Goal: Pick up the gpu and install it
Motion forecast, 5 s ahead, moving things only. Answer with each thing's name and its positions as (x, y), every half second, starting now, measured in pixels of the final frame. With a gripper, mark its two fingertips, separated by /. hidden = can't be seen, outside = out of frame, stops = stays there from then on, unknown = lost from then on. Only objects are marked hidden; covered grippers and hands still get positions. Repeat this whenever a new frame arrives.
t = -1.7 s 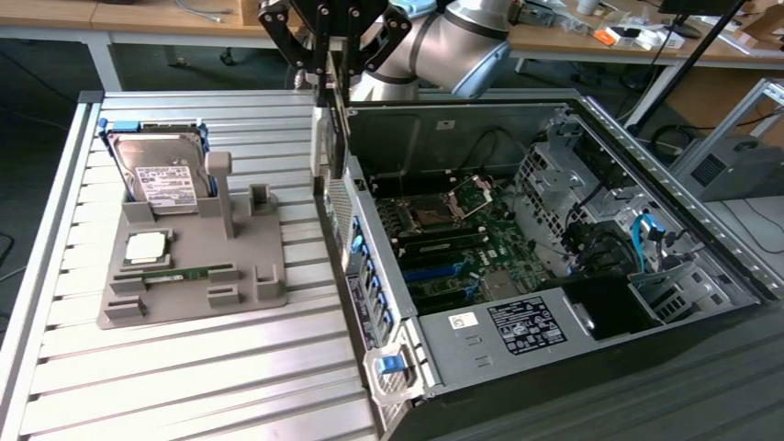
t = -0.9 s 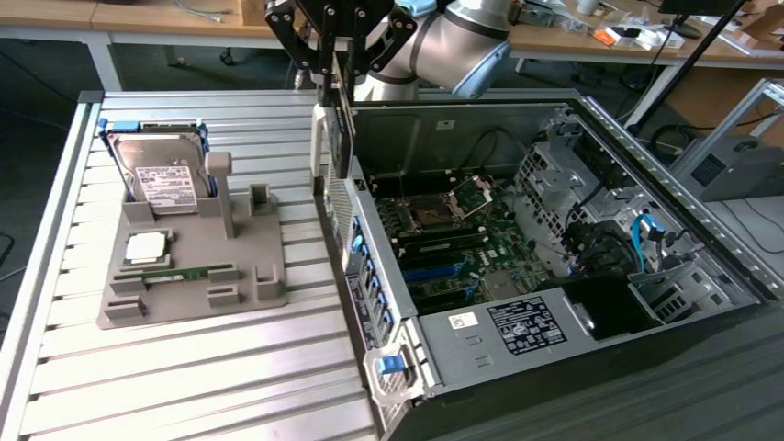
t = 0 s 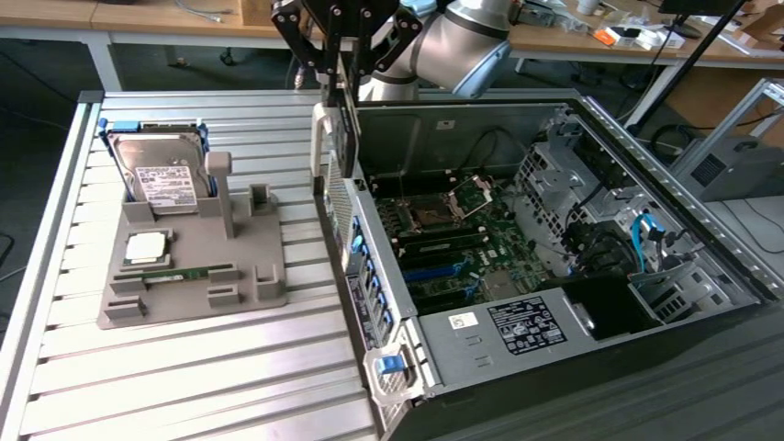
graphics card: (345, 127) (348, 127) (350, 127) (353, 127) (355, 127) (357, 127) (359, 127) (361, 127) stops
gripper: (349, 101)/(333, 100) (351, 101)/(335, 100) (353, 101)/(337, 100) (356, 100)/(340, 100) (358, 100)/(342, 100) (360, 100)/(344, 100) (362, 100)/(346, 100) (364, 100)/(349, 100) stops

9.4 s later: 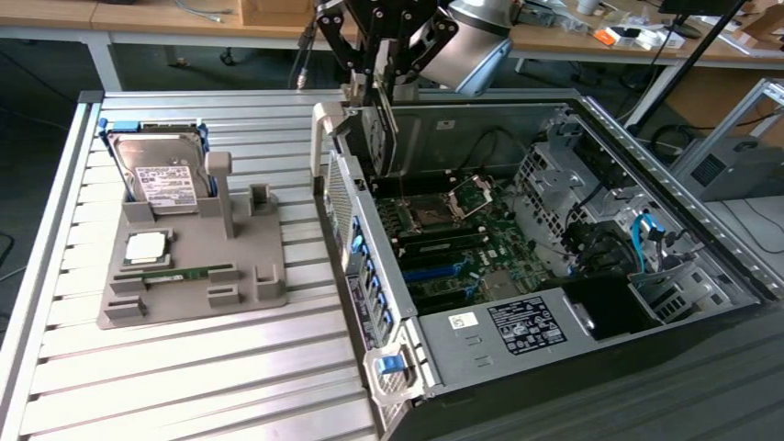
gripper: (383, 100)/(367, 100) (384, 100)/(368, 100) (385, 100)/(370, 100) (386, 100)/(371, 100) (388, 100)/(373, 100) (390, 100)/(375, 100) (392, 100)/(377, 100) (393, 100)/(378, 100) stops

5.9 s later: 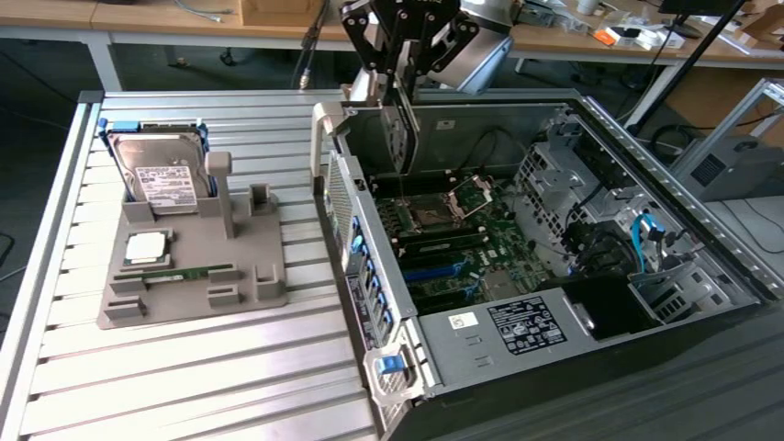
graphics card: (401, 126) (403, 126) (405, 126) (407, 126) (409, 126) (411, 126) (414, 125) (416, 125) stops
gripper: (402, 100)/(387, 100) (404, 100)/(389, 99) (406, 100)/(391, 99) (408, 100)/(393, 99) (410, 100)/(395, 99) (412, 100)/(398, 99) (415, 100)/(400, 99) (417, 100)/(402, 99) (419, 100)/(404, 99) stops

